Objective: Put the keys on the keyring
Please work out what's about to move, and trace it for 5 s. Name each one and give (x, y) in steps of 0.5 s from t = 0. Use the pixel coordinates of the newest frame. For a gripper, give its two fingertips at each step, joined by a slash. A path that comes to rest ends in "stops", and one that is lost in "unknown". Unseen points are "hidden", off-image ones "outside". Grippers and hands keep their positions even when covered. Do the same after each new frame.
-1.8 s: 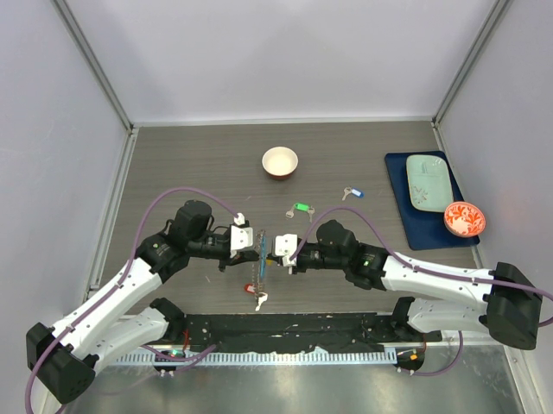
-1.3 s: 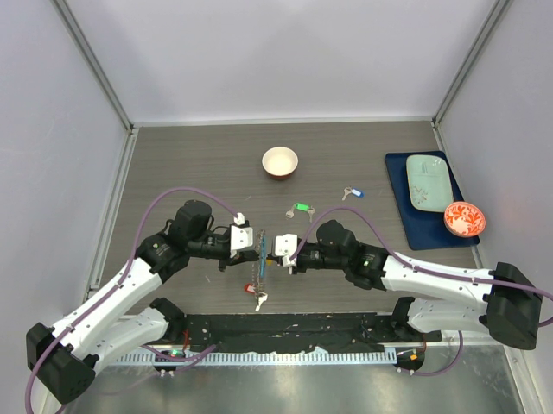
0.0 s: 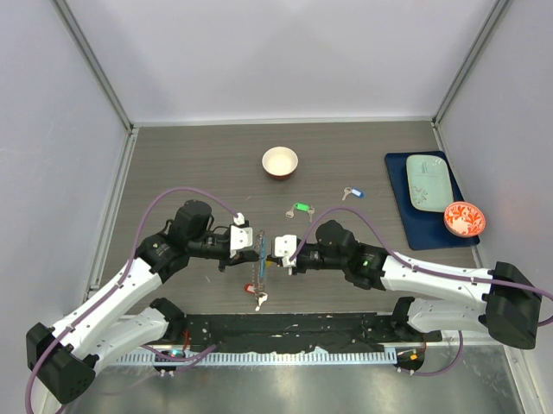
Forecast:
large metal keyring with blue grip: (260, 261) (258, 263) (258, 263) (256, 262) (255, 258) (254, 255) (252, 247) (253, 245) (252, 249) stops
key with red tag: (256, 294) (256, 294) (256, 294) (256, 294) (255, 293) (257, 290) (259, 278) stops
key with yellow tag: (268, 262) (267, 264) (266, 264) (263, 263) (261, 259) (260, 255) hidden (276, 254) (285, 251) (305, 252) (315, 254)
robot's left gripper: (259, 258)/(259, 258) (259, 259)/(259, 259) (259, 259)/(259, 259) (259, 260)/(259, 260) (257, 253)/(257, 254) (256, 248)/(256, 248) (252, 232)/(252, 232) (254, 234)/(254, 234) (249, 235)/(249, 235) stops
robot's right gripper: (267, 258)/(267, 258) (266, 260)/(266, 260) (265, 260)/(265, 260) (261, 260)/(261, 259) (260, 255)/(260, 255) (259, 251)/(259, 251) (267, 258)/(267, 258) (273, 251)/(273, 251) (284, 243)/(284, 243) (311, 244)/(312, 244) (316, 243)/(316, 243)

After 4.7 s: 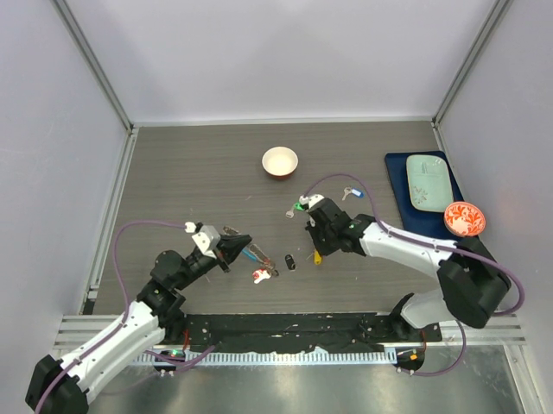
large metal keyring with blue grip: (251, 250) (250, 250) (249, 251) (249, 252) (250, 253) (250, 253) (253, 248) (256, 242) (262, 245) (262, 253) (263, 261)
key with red tag: (261, 276) (261, 276) (260, 277) (260, 277) (259, 277) (258, 277) (256, 277) (252, 276) (248, 271) (250, 271) (259, 279)
key with yellow tag: (316, 256) (312, 252) (307, 246) stops
robot's left gripper: (250, 236)/(250, 236) (250, 238)/(250, 238) (250, 239)/(250, 239) (249, 239)/(249, 239) (248, 240)/(248, 240) (251, 240)/(251, 240) (250, 239)/(250, 239) (238, 233)/(244, 241) (231, 232)/(239, 242) (245, 239)/(253, 251) (254, 250)/(258, 258)
robot's right gripper: (319, 248)/(319, 248) (311, 239)/(311, 239) (305, 238)/(308, 235) (287, 220)/(293, 213) (265, 241)/(266, 232) (252, 244)/(252, 238) (250, 245)/(250, 245) (254, 229)/(254, 229) (262, 231)/(262, 231) (266, 241)/(266, 241) (263, 248)/(263, 248)

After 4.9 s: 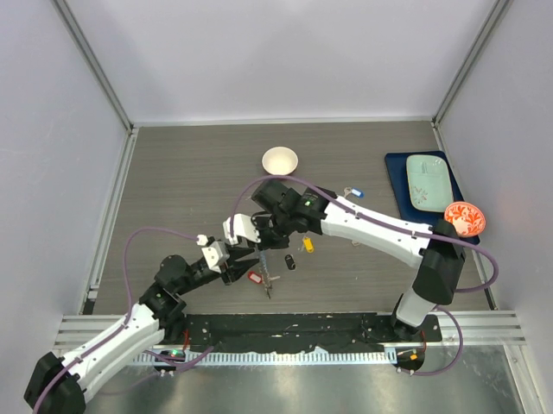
large metal keyring with blue grip: (263, 260) (264, 263) (263, 264) (262, 264) (260, 263) (252, 250) stops
robot's left gripper: (254, 250)/(258, 258) (255, 249)/(258, 256) (258, 253)/(260, 257) (258, 253)/(260, 256) (258, 253)/(258, 254) (251, 244)/(251, 244) stops
robot's right gripper: (263, 248)/(263, 248) (263, 252)/(263, 252) (262, 253)/(262, 253) (261, 254)/(261, 254) (262, 258)/(260, 249) (270, 233)/(284, 202) (291, 220)/(316, 204) (298, 228)/(315, 220) (303, 235)/(310, 232) stops

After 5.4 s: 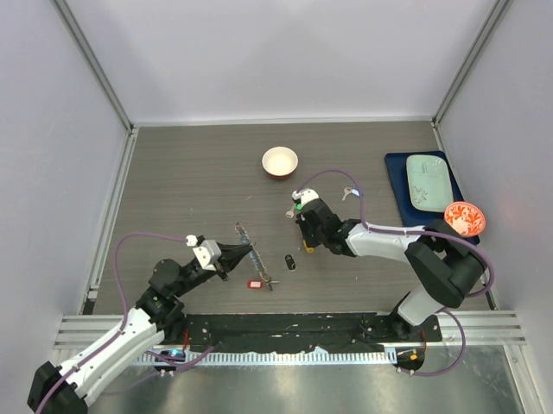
large metal keyring with blue grip: (253, 253) (253, 253) (254, 257) (264, 269) (265, 273) stops
key with yellow tag: (307, 245) (307, 245) (288, 247) (283, 257) (278, 265) (276, 268) stops
robot's left gripper: (251, 245)/(251, 245) (251, 246)/(251, 246) (252, 249)/(252, 249) (261, 261)/(261, 261) (263, 264)/(263, 265) stops
robot's right gripper: (305, 236)/(307, 235) (306, 236)/(306, 236) (287, 239)/(287, 239) (279, 253)/(279, 253) (276, 260)/(276, 260) (274, 263)/(274, 263) stops

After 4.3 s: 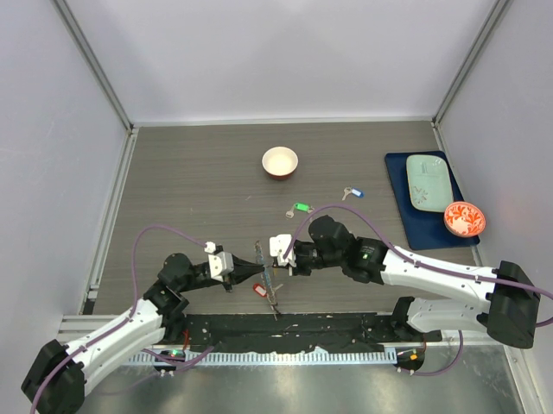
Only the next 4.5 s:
large metal keyring with blue grip: (266, 275) (266, 275) (266, 275) (266, 275) (267, 276) (267, 277) (266, 275) (265, 275) (261, 272) (255, 264)
key with red tag: (263, 290) (263, 290) (263, 290) (263, 290) (263, 291) (264, 292) (264, 292) (263, 292) (265, 289) (276, 283)
robot's left gripper: (264, 267)/(264, 267) (264, 267)/(264, 267) (264, 267)/(264, 267) (264, 267)/(264, 267) (264, 267)/(264, 267) (264, 267)/(264, 267) (263, 264)/(263, 264) (258, 264)/(258, 264) (252, 251)/(252, 251) (250, 245)/(250, 245)

